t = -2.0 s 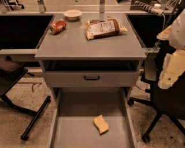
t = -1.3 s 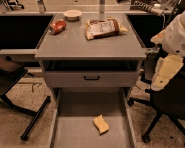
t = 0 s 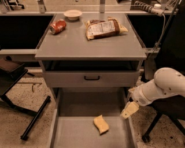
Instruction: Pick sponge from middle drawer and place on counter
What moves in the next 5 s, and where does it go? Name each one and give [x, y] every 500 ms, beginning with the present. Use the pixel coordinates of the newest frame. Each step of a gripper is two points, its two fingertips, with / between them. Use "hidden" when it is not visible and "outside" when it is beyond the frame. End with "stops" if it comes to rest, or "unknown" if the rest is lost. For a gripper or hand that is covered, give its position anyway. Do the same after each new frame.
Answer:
white robot gripper with yellow fingers: [122, 117]/[129, 90] [120, 118]/[128, 92] [117, 119]/[126, 94] [113, 120]/[125, 97] [109, 121]/[123, 100] [109, 124]/[123, 102] [111, 131]/[123, 108] [109, 135]/[120, 112] [107, 140]/[116, 117] [104, 143]/[113, 120] [101, 143]/[108, 119]

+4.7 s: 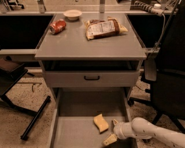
yellow sponge: [101, 123] [100, 123] [98, 123] [96, 122] stops
white robot gripper with yellow fingers: [104, 143]/[113, 120] [99, 143]/[106, 119] [96, 142]/[102, 118] [93, 139]/[100, 115] [90, 132]/[99, 106] [91, 133]/[103, 109] [90, 131]/[105, 108] [89, 128]/[105, 107] [88, 127]/[105, 108] [88, 129]/[104, 109] [88, 127]/[101, 112]

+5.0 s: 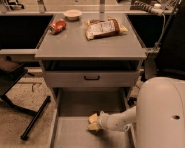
yellow sponge: [96, 122] [96, 122] [95, 115] [94, 105] [95, 101] [105, 101] [106, 93] [101, 79] [99, 66] [99, 51] [99, 25]
white robot gripper with yellow fingers: [88, 127]/[101, 112] [90, 124]/[97, 114] [90, 115]/[96, 109] [89, 104]/[95, 98] [90, 99]/[96, 93] [99, 99]/[105, 93] [101, 92]/[107, 85] [96, 78]/[103, 70] [94, 65]/[101, 57] [94, 50]/[101, 42] [92, 25]/[100, 15]

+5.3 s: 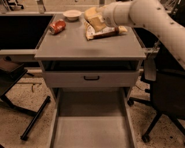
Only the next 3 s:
yellow sponge: [95, 19] [88, 24] [85, 34] [87, 41] [87, 42] stops
white robot gripper with yellow fingers: [89, 19]/[96, 10] [82, 24]/[89, 16] [80, 33]/[86, 25] [82, 40]/[88, 33] [82, 42]/[88, 34] [83, 42]/[88, 33] [83, 42]/[89, 32]

